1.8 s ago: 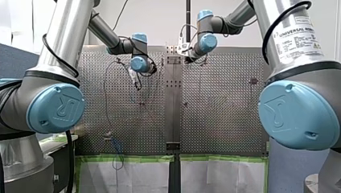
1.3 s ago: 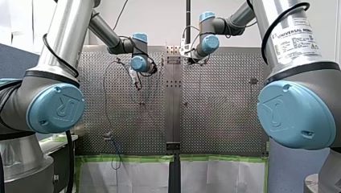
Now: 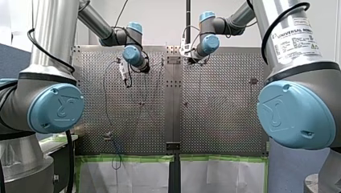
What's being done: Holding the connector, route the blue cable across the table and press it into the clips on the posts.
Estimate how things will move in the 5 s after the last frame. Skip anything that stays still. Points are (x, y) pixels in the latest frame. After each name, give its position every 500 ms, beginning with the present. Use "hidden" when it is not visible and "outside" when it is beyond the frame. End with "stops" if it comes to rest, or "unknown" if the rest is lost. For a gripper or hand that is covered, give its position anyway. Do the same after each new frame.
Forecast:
robot's left gripper: (147, 67) (157, 59) (167, 51) (170, 52) (171, 49) (173, 52) (175, 54) (177, 60) (179, 58) (177, 56) (176, 64)

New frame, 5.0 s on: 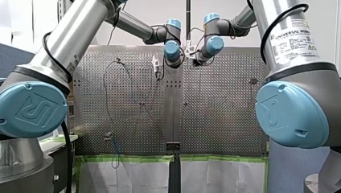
thin blue cable: (134, 96) (134, 96) (135, 96) (136, 96) (138, 95) (140, 94) (142, 94) stops
robot's left gripper: (176, 64) (175, 61) (175, 70) (173, 81) (172, 95) (172, 103) (172, 124) (174, 116) (177, 108) (178, 110) (176, 103)
robot's right gripper: (195, 63) (196, 75) (197, 77) (198, 82) (200, 90) (202, 97) (203, 100) (204, 100) (207, 103) (210, 103) (211, 103)

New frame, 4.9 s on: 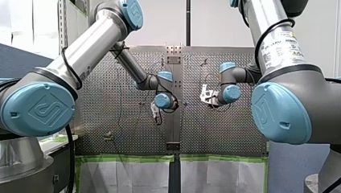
robot's left gripper: (176, 103) (175, 107) (172, 110) (171, 107) (178, 101) (181, 99) (190, 104) (196, 107) (196, 113) (200, 102) (201, 102)
robot's right gripper: (211, 104) (213, 102) (213, 101) (217, 98) (218, 99) (219, 99) (221, 99) stops

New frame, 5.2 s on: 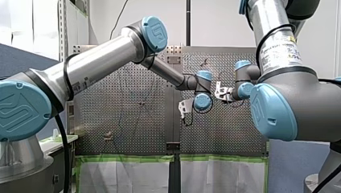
robot's left gripper: (201, 104) (200, 103) (199, 103) (198, 96) (200, 80) (202, 78) (200, 71) (197, 64) (196, 63) (193, 65) (195, 68)
robot's right gripper: (224, 100) (224, 100) (223, 100) (222, 92) (221, 78) (220, 67) (219, 61) stops

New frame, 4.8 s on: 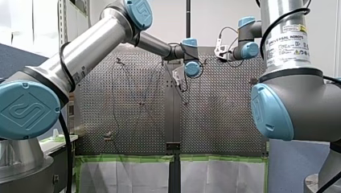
robot's left gripper: (194, 68) (197, 69) (198, 72) (199, 67) (198, 57) (196, 55) (196, 82) (195, 106) (184, 120) (172, 125) (160, 128)

